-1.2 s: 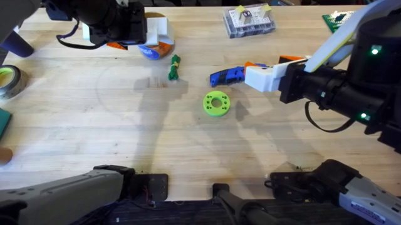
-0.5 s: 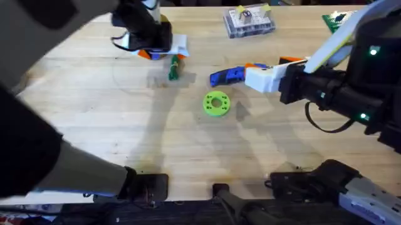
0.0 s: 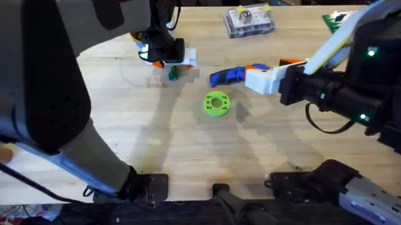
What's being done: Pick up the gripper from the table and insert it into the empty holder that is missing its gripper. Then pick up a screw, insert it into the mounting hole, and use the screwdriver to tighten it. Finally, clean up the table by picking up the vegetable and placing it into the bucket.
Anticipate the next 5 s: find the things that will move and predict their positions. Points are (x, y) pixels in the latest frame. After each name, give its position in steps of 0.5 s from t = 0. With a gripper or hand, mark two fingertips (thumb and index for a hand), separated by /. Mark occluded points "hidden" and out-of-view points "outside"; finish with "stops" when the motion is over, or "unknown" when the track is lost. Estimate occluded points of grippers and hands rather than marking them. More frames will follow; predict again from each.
green toy vegetable bundle: (174, 67) (175, 68) (167, 39) (162, 36) (157, 33) (153, 31) stops
robot's left gripper: (167, 66)/(189, 65) (178, 68)/(178, 68) (167, 29)/(167, 29) outside (148, 17)/(148, 17) (128, 12)/(158, 5) (89, 58)/(133, 50) (86, 65)/(131, 57) stops

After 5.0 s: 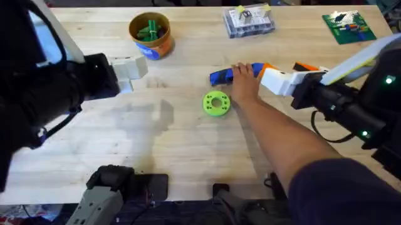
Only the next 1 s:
blue and black electric screwdriver: (239, 73) (247, 117) (262, 190)
human right hand: (234, 82)/(234, 66) (248, 131)/(255, 115) (263, 213)/(275, 199)

